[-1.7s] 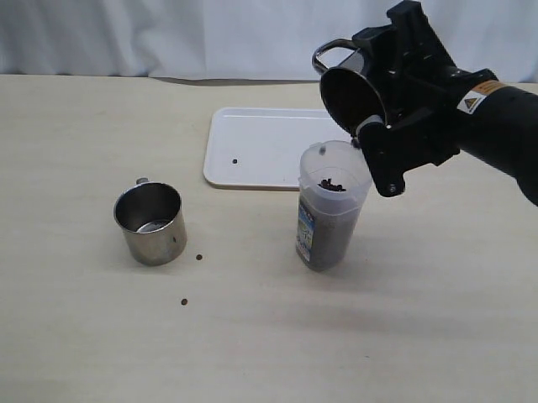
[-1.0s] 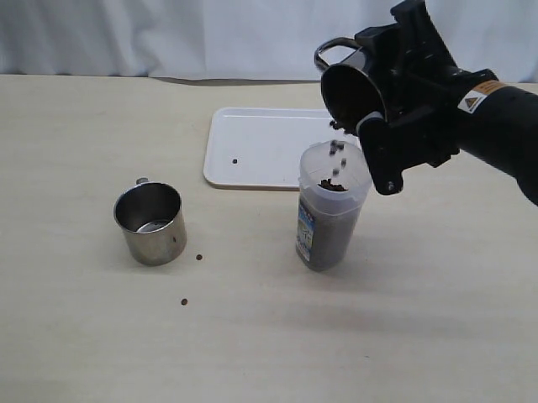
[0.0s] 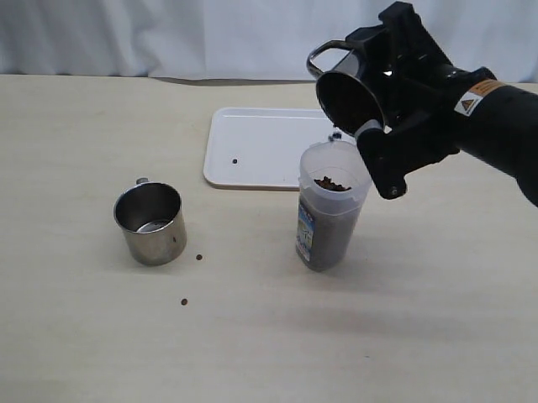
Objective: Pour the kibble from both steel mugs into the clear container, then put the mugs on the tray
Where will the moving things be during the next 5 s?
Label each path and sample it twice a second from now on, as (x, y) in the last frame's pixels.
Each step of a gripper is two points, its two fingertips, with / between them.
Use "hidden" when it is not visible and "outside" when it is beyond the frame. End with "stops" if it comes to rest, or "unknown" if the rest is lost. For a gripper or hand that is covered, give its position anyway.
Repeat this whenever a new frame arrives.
steel mug: (358, 90) (356, 91) (354, 93) (352, 93) (351, 93) stops
robot's right gripper: (375, 91)/(357, 45) (373, 88)/(353, 44) (372, 88)/(350, 45) (370, 88)/(347, 46) (369, 89)/(347, 45) (367, 87)/(342, 46) (365, 83)/(339, 44) (365, 83)/(337, 45) (365, 84)/(336, 47) stops

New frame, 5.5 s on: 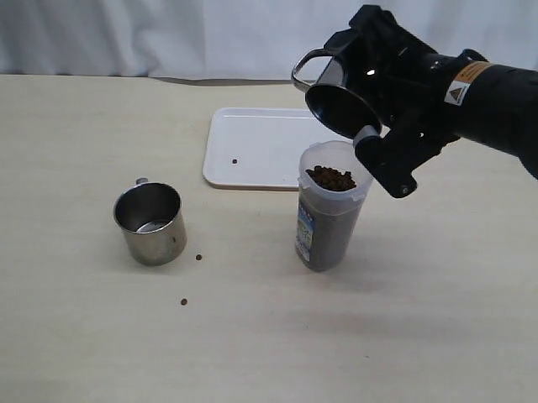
steel mug: (348, 95) (343, 98) (346, 110) (346, 108) (346, 108) (345, 108) (343, 103) (351, 86) (383, 37) (399, 20) (393, 48)
robot's right gripper: (366, 87)/(337, 49) (358, 80)/(322, 53) (361, 93)/(322, 71) (360, 93)/(322, 70) (360, 93)/(322, 70) (360, 93)/(322, 70) (358, 92)/(321, 67) (362, 92)/(342, 44) (402, 48)/outside (410, 39)/outside (430, 58)/(480, 41)

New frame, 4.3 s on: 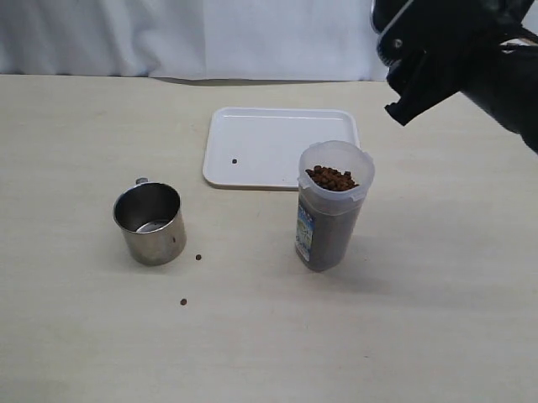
steel mug: (402, 8) (395, 37) (389, 65) (380, 89) (365, 95) (349, 102) (342, 106) (338, 111) (333, 117) stops
robot's right gripper: (400, 47)/outside (437, 45)/(491, 22) (399, 82)/(439, 67) (350, 115)/(379, 96) (330, 122)/(355, 104) (317, 121)/(342, 102) (317, 126)/(341, 108) (316, 133)/(340, 116) (314, 134)/(342, 115) (312, 132)/(340, 113) (336, 136)/(365, 117)

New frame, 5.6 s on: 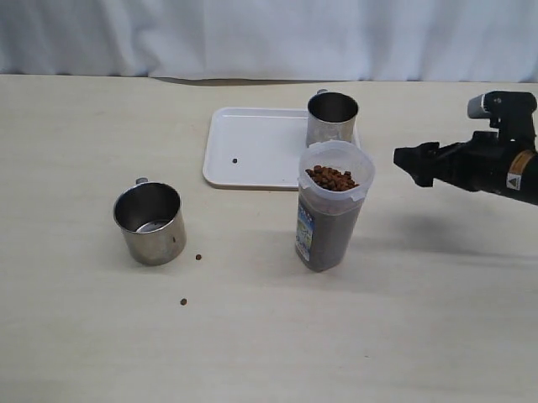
robot's right gripper: (402, 154)/(440, 150) (474, 180)/(484, 182) outside outside outside outside outside outside stops

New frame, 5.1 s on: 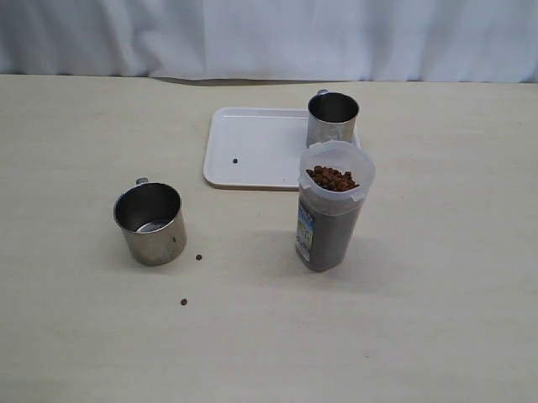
steel mug: (150, 222) (150, 222) (150, 222) (150, 222) (150, 222) (150, 222) (150, 222) (151, 219) (153, 209) (153, 196) (152, 179)
robot's left gripper: outside outside (4, 251)/(4, 251) (98, 267)/(98, 267) (128, 269)/(128, 269) (108, 265)/(121, 278) (111, 220)/(145, 252) (125, 217)/(157, 246) (138, 193)/(171, 219) (141, 183)/(175, 207) (138, 166)/(172, 189)

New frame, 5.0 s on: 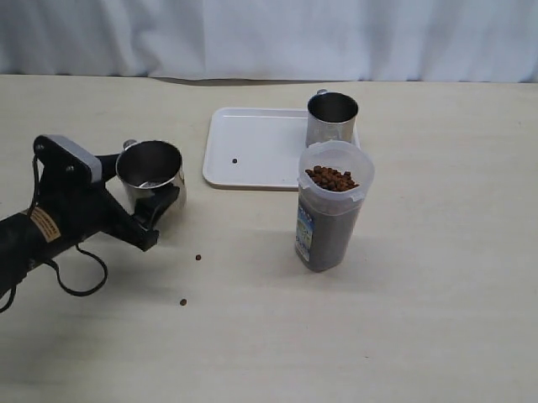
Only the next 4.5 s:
steel mug: (152, 179) (192, 100) (244, 113) (245, 118) (245, 118) (243, 113) stops
robot's left gripper: (138, 166)/(172, 189) (179, 83)/(209, 100) (232, 99)/(259, 116) (236, 104)/(262, 120) (220, 96)/(251, 115) (187, 93)/(222, 112) (150, 71)/(190, 92) (108, 72)/(110, 72) outside outside

